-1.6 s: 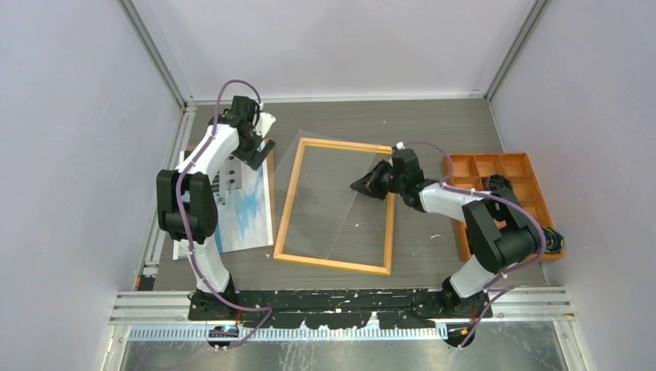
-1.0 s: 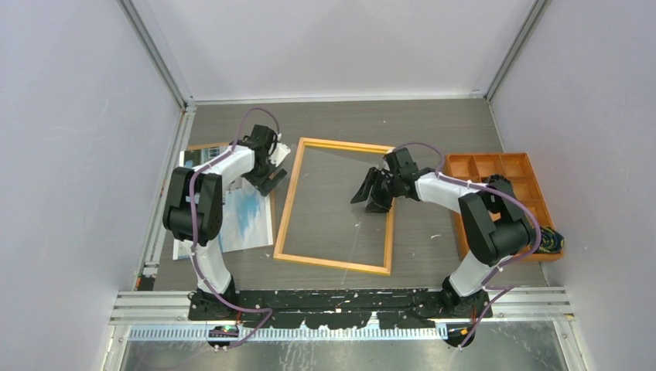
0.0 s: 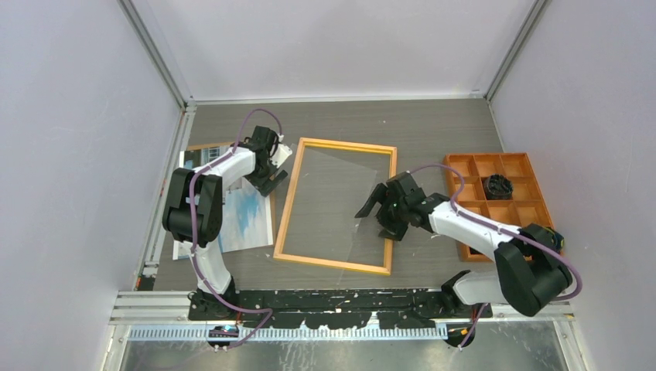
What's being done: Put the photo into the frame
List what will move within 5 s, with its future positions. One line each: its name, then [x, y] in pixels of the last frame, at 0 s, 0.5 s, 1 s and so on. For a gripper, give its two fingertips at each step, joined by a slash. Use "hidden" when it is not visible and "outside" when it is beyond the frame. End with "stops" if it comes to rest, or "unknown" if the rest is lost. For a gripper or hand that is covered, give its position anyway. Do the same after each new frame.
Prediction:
clear acrylic pane: [324, 212] [323, 212] [322, 212] [321, 209] [321, 201] [330, 199] [334, 200] stops
robot's left gripper: [245, 176]/[263, 193] [245, 177]/[263, 194] [245, 179]/[263, 196] [246, 179]/[264, 197] [244, 165]/[264, 183] [240, 159]/[262, 177] [241, 163]/[262, 180] [242, 163]/[263, 181] [251, 167]/[271, 185] [261, 171]/[279, 189] [265, 170]/[283, 189]
robot's right gripper: [357, 216]/[379, 234] [344, 236]/[368, 249] [322, 223]/[339, 238] [331, 225]/[334, 230] [342, 210]/[342, 210] [360, 215]/[360, 216] [364, 215]/[364, 215] [368, 212]/[368, 212] stops

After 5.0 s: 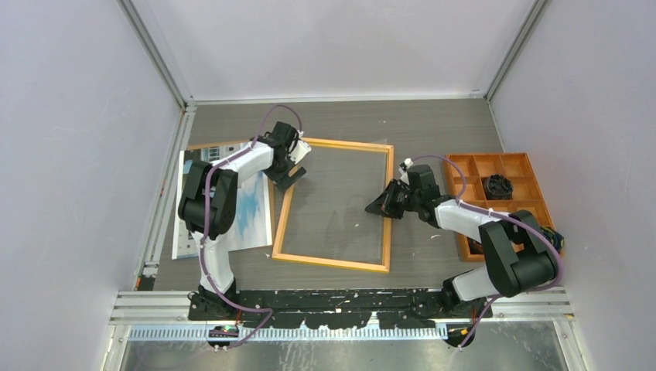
clear acrylic pane: [336, 200] [335, 196] [334, 193] [336, 196] [344, 202] [347, 206] [347, 206] [347, 206] [358, 207] stops
wooden picture frame: [338, 203] [338, 203] [338, 203] [338, 203] [346, 206] [347, 206] [347, 206] [347, 206] [358, 207] stops
robot's left gripper: [265, 170]/[283, 189] [265, 171]/[283, 190] [265, 176]/[283, 194] [266, 178]/[283, 196] [274, 182]/[290, 200] [276, 183]/[292, 201] [276, 183]/[292, 201] [276, 183]/[292, 201] [285, 186]/[301, 204] [247, 156]/[270, 169] [154, 192]/[174, 193]
robot's right gripper: [366, 210]/[366, 210] [361, 201]/[361, 201] [359, 197]/[359, 197] [362, 202]/[363, 203] [362, 204]/[374, 212] [371, 207]/[389, 215] [377, 208]/[397, 215] [380, 203]/[401, 211] [386, 185]/[407, 200] [351, 171]/[375, 182] [287, 180]/[314, 183]

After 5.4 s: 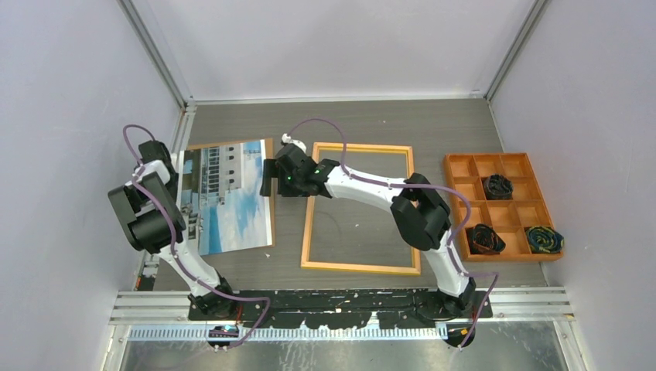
photo of building and sky: [222, 198] [222, 198] [240, 196] stops
brown backing board: [228, 196] [228, 196] [240, 195] [244, 195] stops
robot's left gripper: [148, 205]/[164, 206] [156, 199]/[173, 201] [173, 189]/[191, 192] stops
robot's right gripper: [263, 192]/[290, 193] [267, 196]/[294, 196] [266, 193]/[291, 196] [267, 197]/[292, 203] [267, 213]/[291, 218] [267, 216]/[291, 220] [267, 215]/[290, 218] [269, 219]/[294, 223] [268, 222]/[291, 225] [266, 225]/[288, 227] [261, 219]/[283, 222]

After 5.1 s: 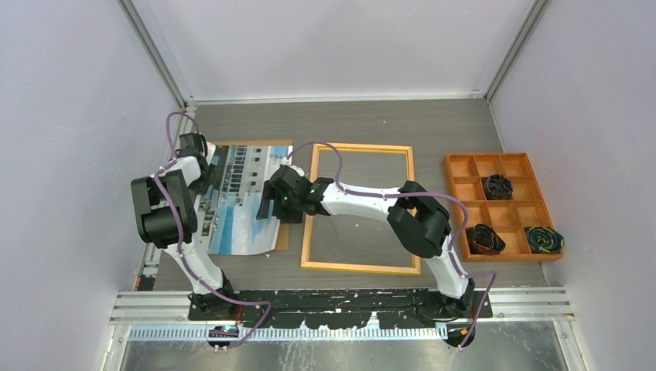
photo of building and sky: [242, 199] [241, 201] [242, 205] [242, 205] [242, 205] [242, 203] [242, 202] [243, 200] [296, 106] [371, 135] [391, 195]
robot's left gripper: [177, 186]/[196, 192] [177, 186]/[196, 192] [177, 186]/[196, 192] [177, 186]/[196, 192] [178, 186]/[196, 193] [178, 187]/[196, 194] [179, 188]/[197, 195] [177, 192]/[200, 200] [168, 182]/[199, 188] [178, 186]/[208, 191] [180, 190]/[210, 196]
robot's right gripper: [258, 218]/[280, 222] [255, 203]/[271, 215] [263, 227]/[279, 238] [265, 241]/[282, 250] [255, 246]/[273, 256] [255, 241]/[270, 249] [254, 228]/[264, 234] [269, 230]/[269, 230] [311, 164]/[311, 164] [411, 153]/[411, 153] [383, 223]/[383, 223]

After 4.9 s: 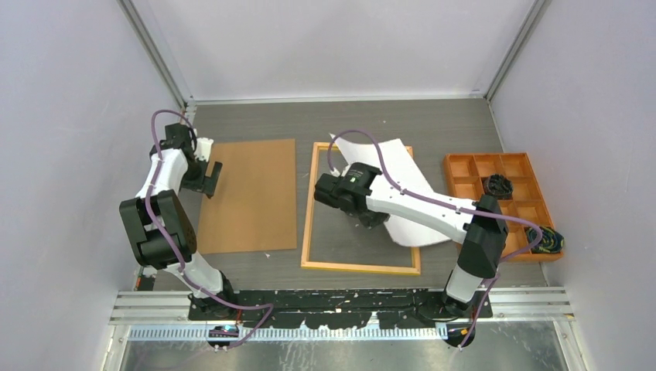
photo of building and sky: [395, 192] [376, 211] [372, 207] [371, 203] [366, 204] stops
robot's left gripper: [180, 190]/[210, 196] [180, 191]/[209, 198] [180, 191]/[209, 197] [180, 191]/[209, 198] [181, 192]/[209, 200] [180, 191]/[209, 199] [165, 191]/[194, 196] [170, 198]/[198, 201] [173, 196]/[201, 199] [180, 193]/[205, 198] [176, 191]/[203, 198]
robot's right gripper: [386, 217]/[387, 217] [336, 237]/[336, 237] [337, 223]/[337, 223] [338, 224]/[341, 224] [321, 228]/[350, 222] [314, 222]/[345, 219] [277, 193]/[306, 195] [274, 197]/[301, 200] [274, 189]/[300, 192] [273, 179]/[296, 191] [274, 173]/[292, 189]

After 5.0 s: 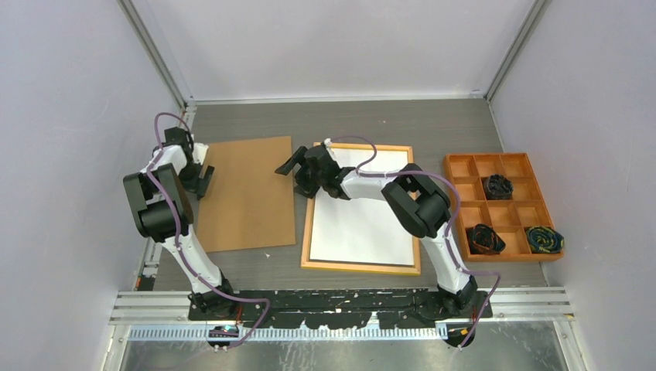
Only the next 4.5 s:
brown backing board: [246, 194] [239, 189] [241, 182] [256, 189] [256, 190] [257, 163] [272, 148] [257, 156] [242, 165] [257, 162]
robot's left gripper: [175, 191]/[202, 198] [169, 189]/[196, 198] [192, 190]/[218, 198] [196, 192]/[221, 199] [202, 190]/[227, 198] [216, 165]/[239, 186] [232, 184]/[249, 216] [235, 181]/[250, 211] [237, 183]/[238, 185] [234, 161]/[235, 161]
robot's right gripper: [274, 173]/[291, 189] [267, 162]/[279, 179] [227, 185]/[236, 199] [256, 191]/[266, 199] [272, 197]/[275, 198] [272, 165]/[272, 165] [278, 153]/[279, 154] [268, 157]/[268, 158] [255, 162]/[260, 170] [290, 145]/[313, 156]

